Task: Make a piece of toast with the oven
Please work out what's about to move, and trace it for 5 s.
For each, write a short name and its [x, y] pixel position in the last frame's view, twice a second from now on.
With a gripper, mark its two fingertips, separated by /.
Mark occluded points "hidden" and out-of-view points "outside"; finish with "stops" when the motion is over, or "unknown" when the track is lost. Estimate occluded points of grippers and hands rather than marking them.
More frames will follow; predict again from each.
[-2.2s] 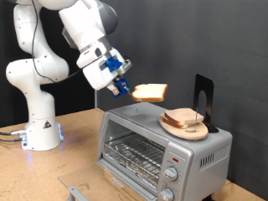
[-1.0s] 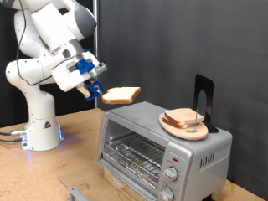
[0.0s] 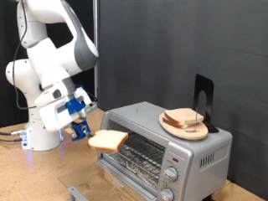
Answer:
slice of white bread: [108, 141] [112, 145] [116, 148] [119, 150] [121, 150] [131, 148] [142, 147] [152, 146] [151, 148] stops
spatula with blue grip block: [84, 131] [87, 135] [90, 139] [93, 141] [96, 141] [101, 138] [107, 135] [110, 132] [97, 132] [90, 132] [88, 123]
gripper: [77, 136]/[84, 131] [79, 145]/[85, 140] [84, 145]/[87, 139] [88, 147]/[88, 141] [91, 145]/[90, 140] [98, 142]/[96, 137] [110, 134]/[108, 130] [105, 137]/[103, 132] [94, 136]/[93, 130] [85, 138]/[86, 131] [83, 129]/[85, 123]

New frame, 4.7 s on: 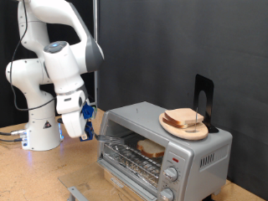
spatula with blue grip block: [90, 131] [87, 117] [85, 105] [99, 100] [125, 91] [136, 91] [136, 97] [137, 104] stops
gripper: [85, 137]/[87, 130] [80, 121]/[83, 115] [77, 111]/[80, 105] [95, 105]/[96, 100] [122, 96]/[122, 92] [133, 94]/[133, 91] [134, 104]/[134, 100] [139, 101]/[140, 96] [138, 94]/[138, 88] [123, 95]/[125, 87] [93, 101]/[97, 92]

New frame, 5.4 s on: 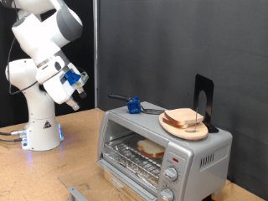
glass oven door with handle: [104, 190] [104, 190] [104, 190] [104, 190] [104, 190] [104, 190] [104, 190] [104, 190] [104, 189] [104, 189] [108, 178]
gripper: [78, 108]/[84, 98] [65, 105]/[76, 87] [45, 100]/[57, 77] [43, 123]/[55, 99] [44, 131]/[57, 107] [54, 148]/[69, 125] [52, 166]/[67, 143] [45, 182]/[61, 160] [59, 188]/[74, 166] [73, 181]/[86, 160] [76, 161]/[85, 138]

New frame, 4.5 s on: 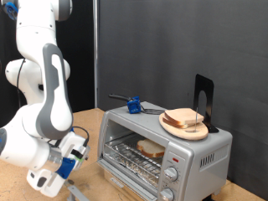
glass oven door with handle: [104, 189] [108, 178] [119, 161] [124, 158] [128, 154] [131, 152] stops
gripper: [73, 181]/[86, 160] [76, 161]/[85, 138] [92, 138]/[98, 114] [103, 125]/[109, 102] [87, 128]/[95, 105] [88, 122]/[94, 98] [95, 128]/[101, 102] [100, 129]/[105, 102] [117, 152]/[125, 124] [121, 159]/[127, 131] [142, 182]/[148, 151]

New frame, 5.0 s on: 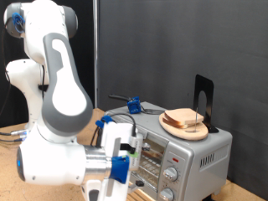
gripper: [142, 182]/[148, 151] outside/[148, 172] outside/[148, 186] outside/[160, 183] outside/[165, 183] outside/[170, 188] outside/[173, 192] [169, 199]/[169, 197] [169, 199]/[169, 195] [169, 197]/[168, 193] [168, 197]/[168, 193]

